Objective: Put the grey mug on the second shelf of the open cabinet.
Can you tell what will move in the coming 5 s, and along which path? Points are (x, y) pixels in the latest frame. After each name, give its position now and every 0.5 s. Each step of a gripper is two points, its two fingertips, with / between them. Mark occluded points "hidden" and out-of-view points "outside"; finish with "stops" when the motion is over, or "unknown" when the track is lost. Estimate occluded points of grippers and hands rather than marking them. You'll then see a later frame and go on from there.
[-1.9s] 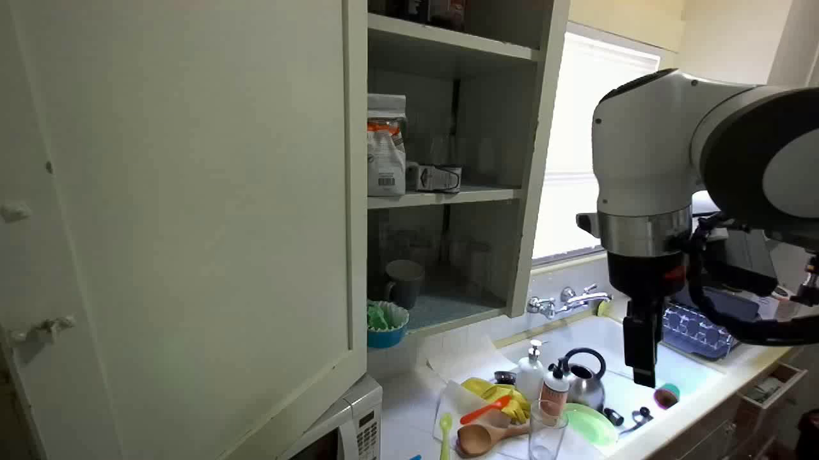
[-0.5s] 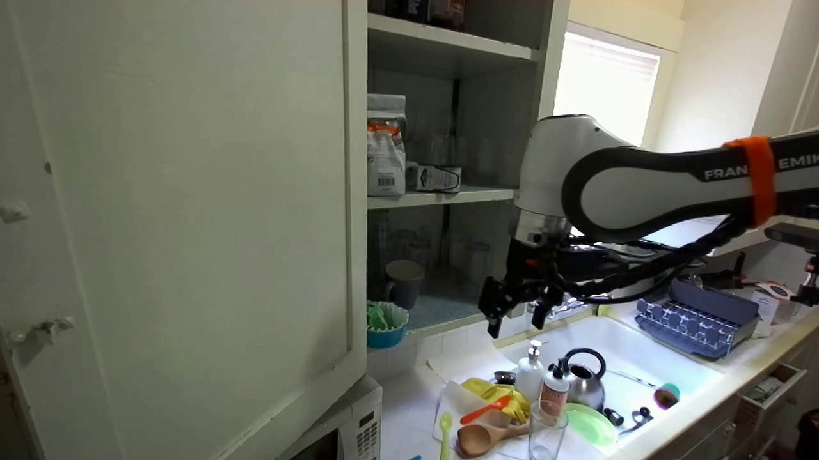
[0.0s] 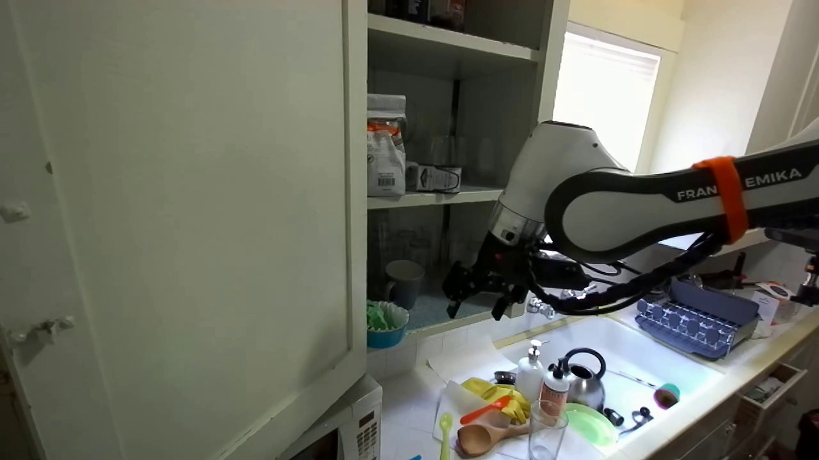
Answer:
blue bowl: (384, 327) (384, 327) (384, 327) (384, 327) (384, 327) (384, 327) (384, 327) (384, 327) (384, 327) (384, 327) (388, 346)
gripper: (494, 316)/(453, 315) (485, 302)/(444, 299) (461, 298)/(423, 290) (457, 298)/(419, 290) (444, 294)/(407, 280) (450, 287)/(416, 269) (445, 286)/(412, 268) (445, 286)/(412, 268) (447, 285)/(416, 266) (442, 288)/(412, 267) (433, 295)/(414, 281)

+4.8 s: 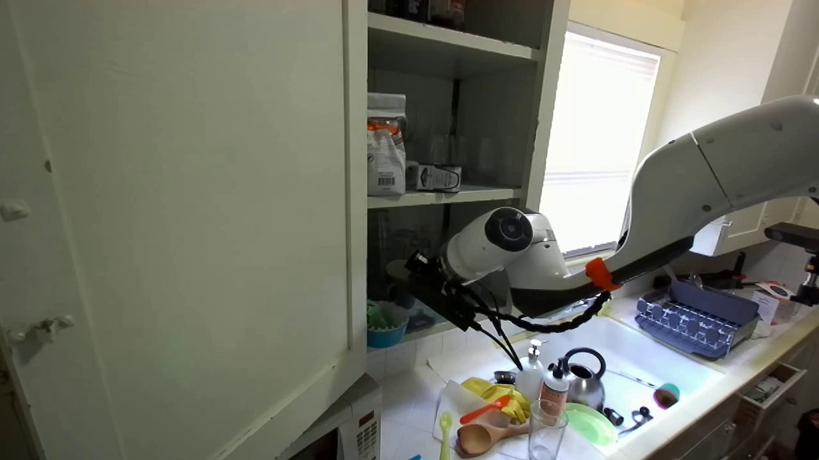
grey mug: (403, 284) (409, 281) (415, 278) (421, 277) (427, 282) (447, 285) (495, 273) (517, 224) (517, 165) (511, 144) (500, 150)
blue bowl: (384, 327) (394, 375) (405, 423) (412, 455) hidden hidden hidden hidden hidden hidden hidden
gripper: (438, 293)/(411, 275) (427, 292)/(418, 286) (428, 293)/(425, 290) (438, 288)/(435, 285) (442, 295)/(439, 292) (463, 298)/(459, 295) (524, 276)/(519, 274) (548, 227)/(543, 226) (546, 159)/(542, 157) (536, 148)/(532, 146) (530, 153)/(527, 151)

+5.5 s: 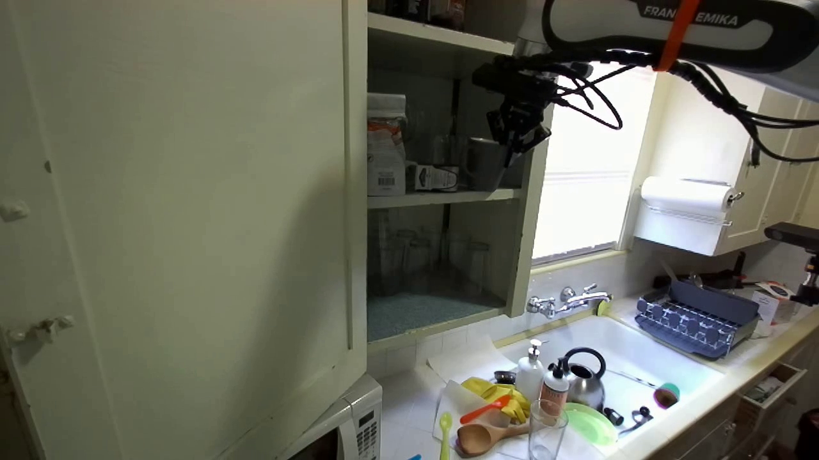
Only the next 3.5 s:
gripper: (510, 166)/(506, 164) (504, 163)/(501, 161) (499, 159)/(496, 157) (492, 163)/(489, 161) (498, 164)/(484, 155) (508, 160)/(478, 141) (511, 139)/(478, 116) (551, 134)/(507, 112)

